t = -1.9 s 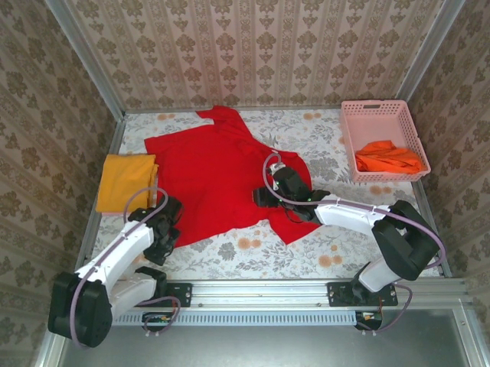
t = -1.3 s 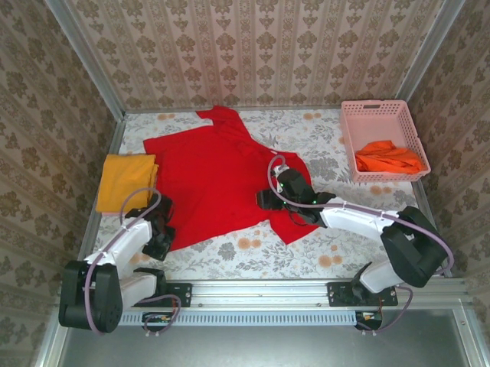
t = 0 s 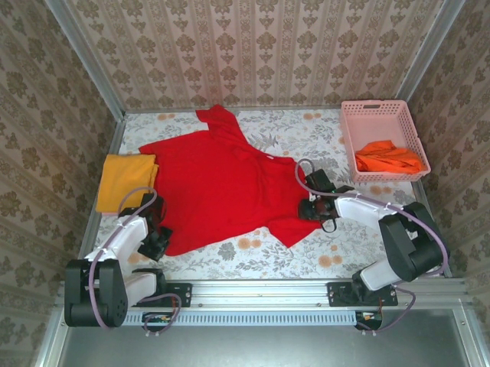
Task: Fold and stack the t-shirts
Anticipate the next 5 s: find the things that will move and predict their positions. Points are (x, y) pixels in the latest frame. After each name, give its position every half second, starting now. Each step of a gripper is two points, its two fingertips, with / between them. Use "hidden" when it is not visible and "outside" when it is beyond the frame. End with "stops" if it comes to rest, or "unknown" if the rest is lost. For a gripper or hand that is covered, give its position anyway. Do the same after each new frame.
red t-shirt: (222, 182) (222, 182) (244, 167) (254, 166) (253, 160) (264, 76) (264, 122) (262, 162) (260, 164) (260, 164) (262, 168)
robot's left gripper: (162, 251)/(162, 251) (163, 251)/(163, 251) (155, 191)/(155, 191) (127, 122)/(127, 122) (151, 99)/(151, 99) (146, 50)/(146, 50) (160, 131)/(160, 131) (175, 194)/(175, 193) (165, 205)/(181, 185) (163, 204)/(181, 184) (161, 212)/(179, 193)
robot's right gripper: (302, 213)/(312, 213) (307, 214)/(307, 214) (323, 172)/(323, 172) (368, 106)/(368, 106) (331, 77)/(331, 77) (330, 12)/(330, 12) (332, 128)/(332, 128) (324, 197)/(328, 199) (315, 199)/(331, 203) (297, 223)/(309, 225) (283, 244)/(299, 246)

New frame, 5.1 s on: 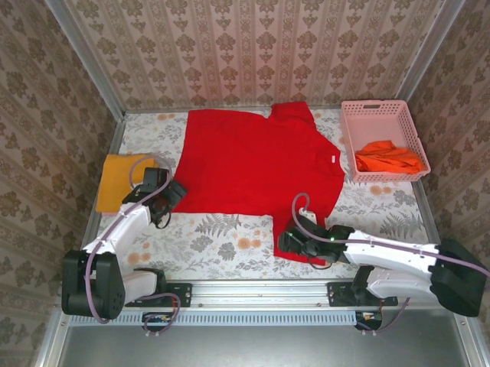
robot's left gripper: (161, 212)/(179, 192) (168, 213)/(184, 194) (165, 216)/(175, 201) (166, 214)/(172, 205) (168, 212)/(168, 212) stops
robot's right gripper: (283, 241)/(301, 243) (301, 234)/(315, 238) (292, 240)/(305, 242) (299, 237)/(311, 240) (303, 234)/(315, 238) (311, 228)/(323, 232) (314, 226)/(325, 230) (311, 225)/(323, 229) (313, 226)/(325, 230) (317, 228)/(327, 232) (314, 228)/(322, 232)

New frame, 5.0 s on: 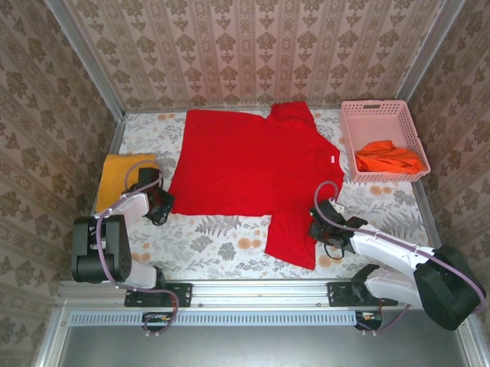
red t-shirt: (260, 171) (260, 171) (264, 173) (265, 162) (263, 156) (263, 158) (266, 165) (266, 165) (267, 162) stops
robot's left gripper: (168, 209)/(168, 209) (169, 208)/(169, 208) (168, 208)/(169, 208) (163, 186)/(163, 185) (170, 166)/(170, 166) (170, 185)/(171, 185) (164, 190)/(164, 190) (175, 177)/(175, 177) (180, 165)/(180, 165) (182, 160)/(182, 160) (178, 167)/(187, 157)
robot's right gripper: (314, 228)/(322, 232) (320, 231)/(320, 231) (325, 224)/(325, 224) (334, 193)/(334, 193) (345, 168)/(345, 168) (336, 200)/(337, 200) (339, 200)/(339, 200) (340, 200)/(340, 200) (340, 180)/(340, 180) (339, 175)/(339, 175) (329, 164)/(343, 170)

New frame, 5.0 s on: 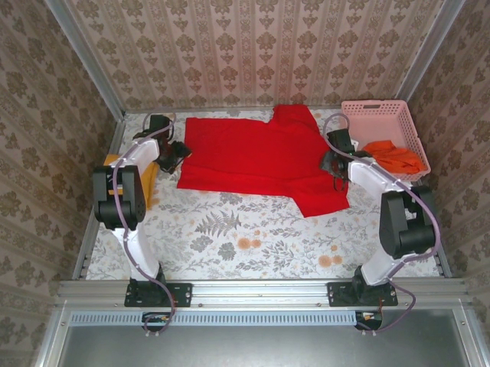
red t-shirt: (267, 159) (267, 159) (266, 159) (263, 157) (263, 158) (263, 162) (263, 167) (262, 178) (262, 183) stops
robot's left gripper: (178, 167)/(188, 156) (184, 177)/(202, 160) (189, 184)/(205, 167) (186, 185)/(203, 168) (185, 185)/(202, 167) (189, 171)/(207, 155) (189, 179)/(206, 164) (183, 208)/(200, 191) (186, 211)/(201, 191) (185, 195)/(198, 174) (183, 169)/(197, 150)
robot's right gripper: (329, 164)/(344, 169) (306, 192)/(320, 194) (308, 209)/(309, 209) (305, 165)/(305, 165) (295, 150)/(301, 148) (301, 165)/(318, 166) (306, 188)/(321, 193) (317, 214)/(333, 220) (286, 204)/(304, 200) (292, 187)/(309, 185) (302, 155)/(317, 156)

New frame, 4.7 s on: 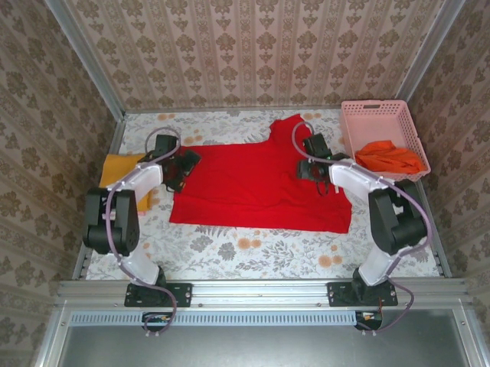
red t-shirt: (263, 183) (263, 186) (263, 189) (263, 191) stops
robot's left gripper: (184, 183)/(197, 163) (185, 170)/(199, 151) (184, 182)/(199, 163) (175, 155)/(188, 144) (172, 157)/(182, 150) (173, 161)/(181, 156) (176, 158)/(176, 158) (176, 157)/(176, 157) (179, 155)/(179, 155) stops
robot's right gripper: (302, 171)/(318, 172) (301, 158)/(315, 160) (306, 181)/(321, 185) (301, 164)/(316, 167) (301, 171)/(316, 175) (304, 170)/(319, 173) (316, 139)/(331, 143) (307, 134)/(316, 135) (306, 136)/(314, 138) (310, 139)/(310, 139) (318, 135)/(318, 136)

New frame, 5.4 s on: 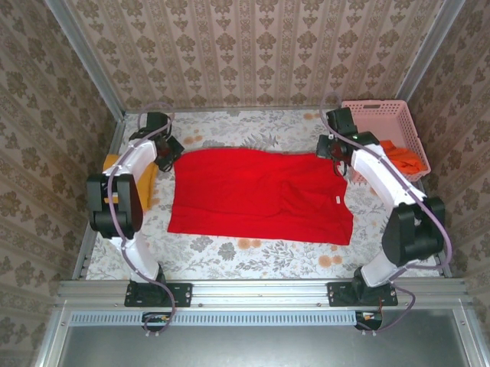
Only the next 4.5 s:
red t-shirt: (263, 195) (262, 202) (262, 209) (262, 212) stops
robot's left gripper: (176, 157)/(176, 157) (173, 166)/(173, 166) (174, 174)/(174, 174) (174, 189)/(174, 189) (169, 205)/(182, 194) (188, 196)/(202, 187) (190, 212)/(197, 208) stops
robot's right gripper: (327, 149)/(327, 149) (333, 162)/(333, 162) (337, 190)/(337, 190) (340, 202)/(340, 202) (323, 208)/(342, 210) (289, 206)/(302, 205) (286, 207)/(300, 207) (285, 209)/(287, 209) (275, 207)/(275, 207) (272, 205)/(285, 202)

